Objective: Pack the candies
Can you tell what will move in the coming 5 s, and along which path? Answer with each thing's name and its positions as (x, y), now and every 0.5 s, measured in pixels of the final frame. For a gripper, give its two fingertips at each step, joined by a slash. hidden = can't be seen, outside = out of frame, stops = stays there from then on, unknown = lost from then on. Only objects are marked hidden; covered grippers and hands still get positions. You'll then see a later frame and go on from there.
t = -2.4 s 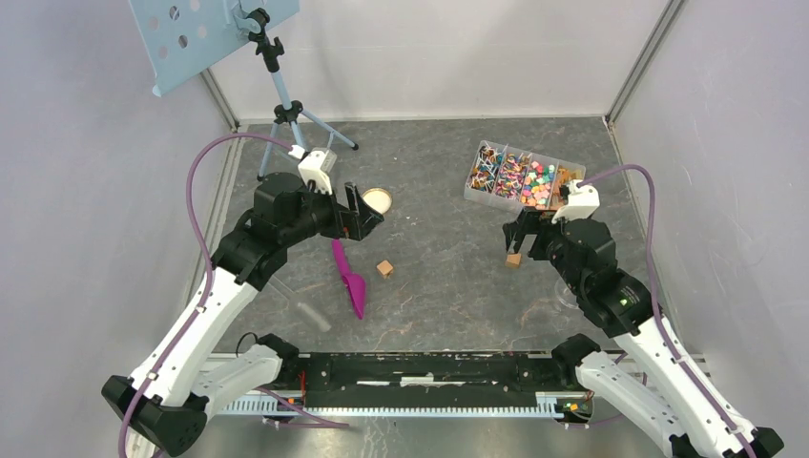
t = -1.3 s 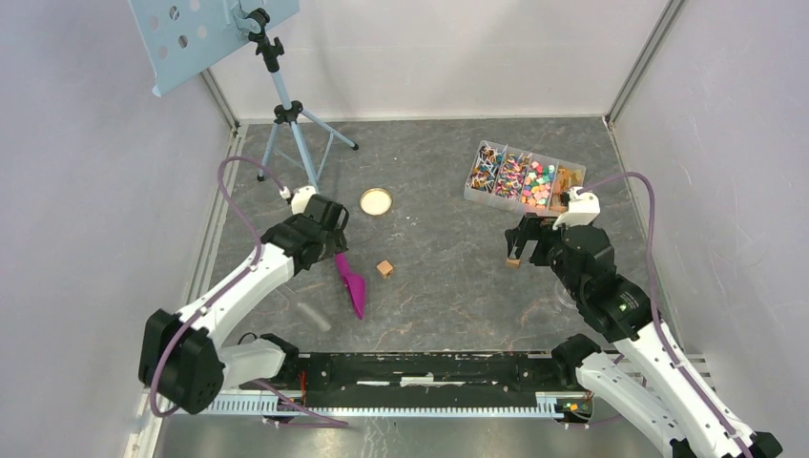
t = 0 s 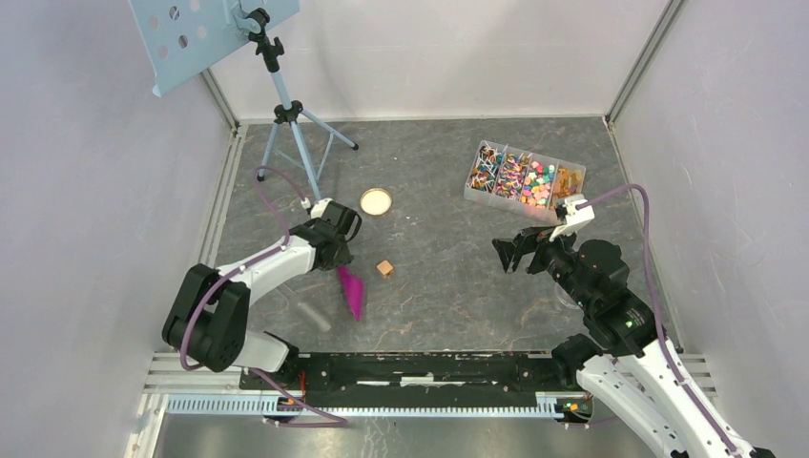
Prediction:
magenta plastic scoop: (349, 282) (356, 270) (366, 258) (359, 265) (358, 267) (352, 265) (346, 261) (353, 265) (364, 268) (370, 272) (383, 264)
clear round jar: (569, 294) (569, 294) hidden hidden hidden hidden (462, 252) (459, 249) stops
robot's left gripper: (335, 262)/(342, 259) (346, 246)/(353, 245) (370, 228)/(376, 228) (367, 235)/(373, 237) (369, 238)/(375, 240) (363, 236)/(369, 238) (349, 230)/(356, 232) (356, 236)/(362, 239) (377, 240)/(381, 245) (389, 247)/(392, 253) (387, 240)/(395, 254)
robot's right gripper: (493, 239)/(527, 228) (483, 244)/(515, 236) (524, 249)/(560, 264) (545, 276)/(570, 288) (555, 275)/(555, 275) (519, 242)/(519, 242) (448, 246)/(448, 246) (441, 245)/(449, 240) (409, 232)/(430, 212) (397, 238)/(413, 230) (396, 235)/(401, 233)

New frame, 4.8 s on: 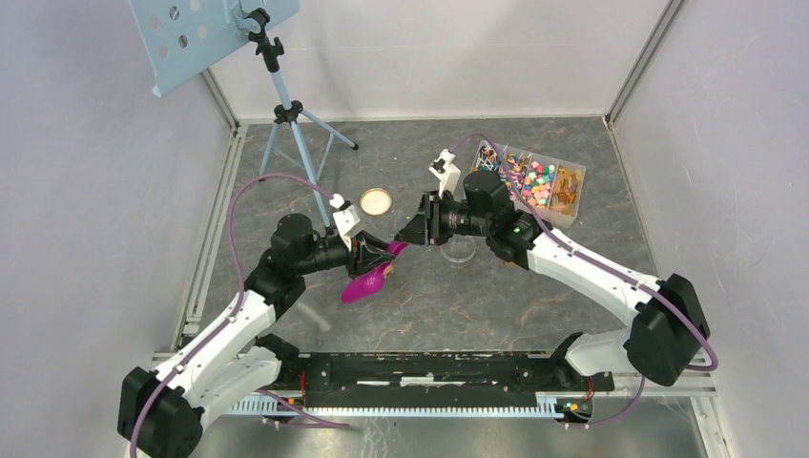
magenta plastic scoop: (373, 275) (400, 247) (428, 219) (430, 210) (427, 217) (422, 221) (417, 224) (412, 226) (399, 233) (395, 238) (394, 239)
robot's left gripper: (391, 247)/(394, 254) (361, 201)/(386, 217) (361, 217)/(376, 200) (382, 219)/(387, 196) (377, 218)/(380, 193) (381, 220)/(384, 197) (382, 217)/(383, 209) (379, 214)/(379, 214) (368, 226)/(368, 226) (364, 232)/(364, 232) (364, 232)/(364, 232)
robot's right gripper: (396, 236)/(402, 234) (415, 225)/(420, 220) (457, 230)/(463, 220) (455, 236)/(462, 225) (451, 233)/(457, 223) (444, 236)/(449, 226) (440, 242)/(445, 231) (424, 248)/(439, 217) (409, 238)/(423, 212) (410, 256)/(423, 228) (408, 258)/(418, 235)

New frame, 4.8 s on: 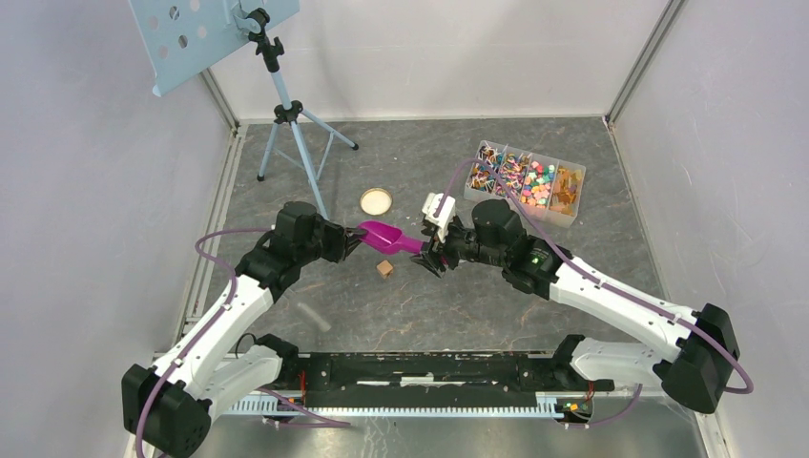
magenta plastic scoop: (394, 239) (394, 239) (393, 238) (390, 237) (388, 237) (388, 237) (388, 238) (387, 240) (445, 191) (511, 173) (566, 186)
robot's left gripper: (364, 232)/(364, 232) (364, 232)/(364, 232) (363, 230)/(363, 230) (359, 231)/(359, 231) (356, 229)/(356, 229) (358, 231)/(358, 231) (358, 234)/(358, 234) (357, 235)/(357, 235) (353, 244)/(363, 213) (363, 227)/(389, 217) (362, 244)/(390, 244)
robot's right gripper: (411, 258)/(421, 233) (405, 257)/(417, 233) (407, 259)/(422, 231) (407, 254)/(420, 236) (408, 253)/(415, 244) (406, 253)/(414, 242) (399, 251)/(411, 233) (404, 251)/(409, 244) (435, 214)/(442, 208) (523, 175)/(532, 173) (569, 184)/(579, 183)

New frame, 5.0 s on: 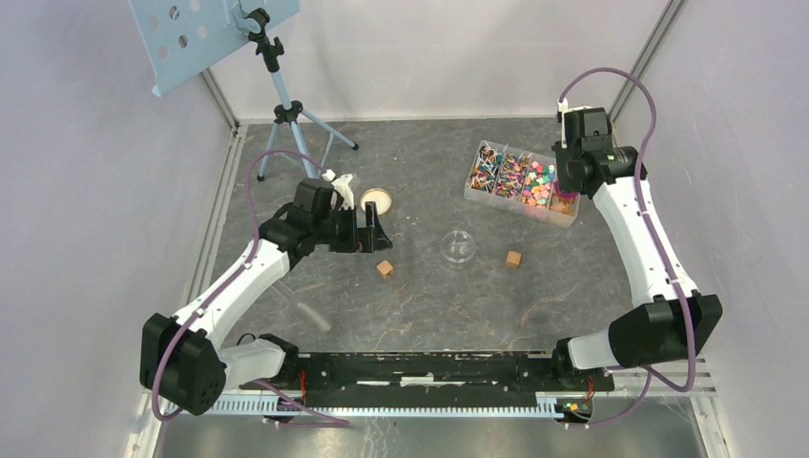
magenta plastic scoop: (566, 186) (560, 190) (562, 191) (568, 196) (569, 200) (570, 204) (570, 205) (569, 207) stops
robot's left gripper: (362, 244)/(390, 245) (368, 233)/(393, 233) (421, 170)/(440, 168) (461, 174)/(475, 174) (464, 173)/(475, 173) (469, 182)/(472, 182) (470, 182)/(473, 182) (470, 182)/(473, 182) (470, 182)/(472, 182) (469, 183)/(472, 183) (462, 187)/(477, 187)
robot's right gripper: (568, 185)/(578, 183) (561, 191)/(571, 190) (564, 191)/(574, 190) (569, 198)/(579, 197) (572, 204)/(582, 203) (571, 205)/(580, 204) (571, 204)/(581, 203) (570, 205)/(579, 204) (564, 219)/(573, 219) stops

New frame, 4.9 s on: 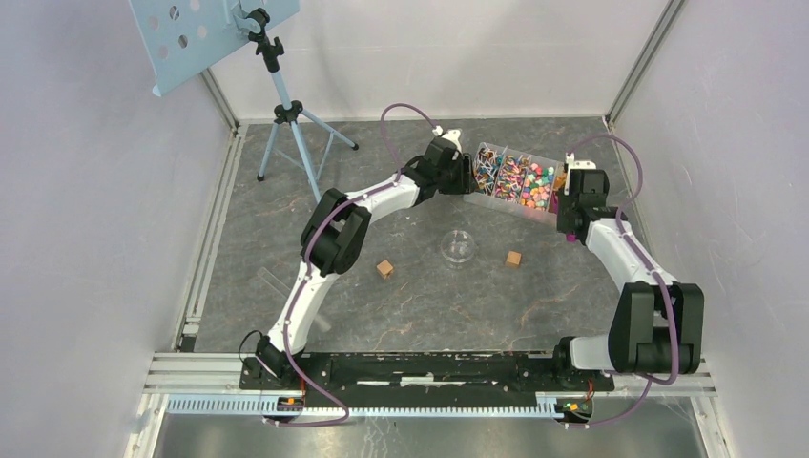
magenta plastic scoop: (568, 213) (566, 210) (566, 208) (563, 202) (544, 190) (525, 177) (496, 193) (487, 222) (488, 243) (489, 249) (488, 252)
robot's left gripper: (462, 187)/(477, 187) (452, 172)/(480, 170) (440, 164)/(470, 163) (412, 180)/(444, 181) (362, 221)/(395, 230) (343, 209)/(378, 218) stops
robot's right gripper: (566, 224)/(575, 224) (568, 225)/(577, 226) (568, 227)/(576, 228) (566, 224)/(575, 224) (564, 196)/(573, 194) (551, 195)/(560, 192) (519, 221)/(526, 214) (514, 244)/(519, 236) (517, 260)/(521, 251) stops

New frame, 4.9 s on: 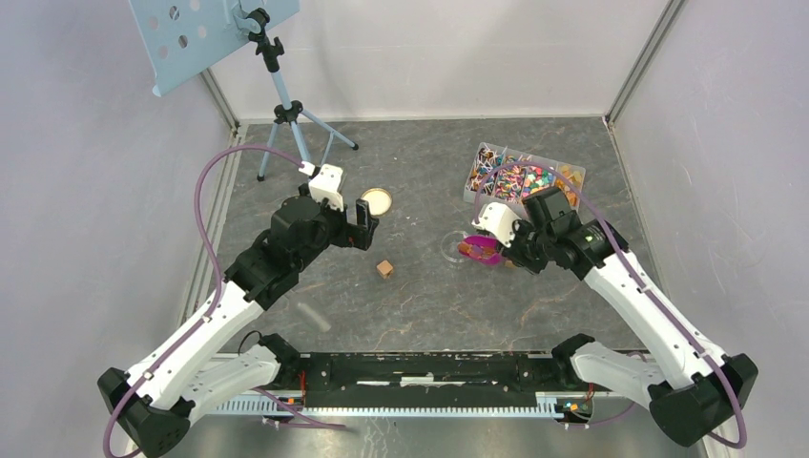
magenta plastic scoop: (488, 252) (489, 252) (491, 252) (492, 253) (490, 251) (487, 237) (496, 177) hidden (571, 197) (572, 206) (570, 209)
robot's right gripper: (514, 261)/(518, 253) (513, 260)/(517, 252) (514, 260)/(517, 252) (512, 261)/(516, 252) (512, 258)/(516, 250) (508, 250)/(512, 242) (519, 210)/(526, 202) (568, 185)/(578, 181) (581, 199)/(590, 198) (577, 214)/(587, 213) (569, 215)/(578, 214)

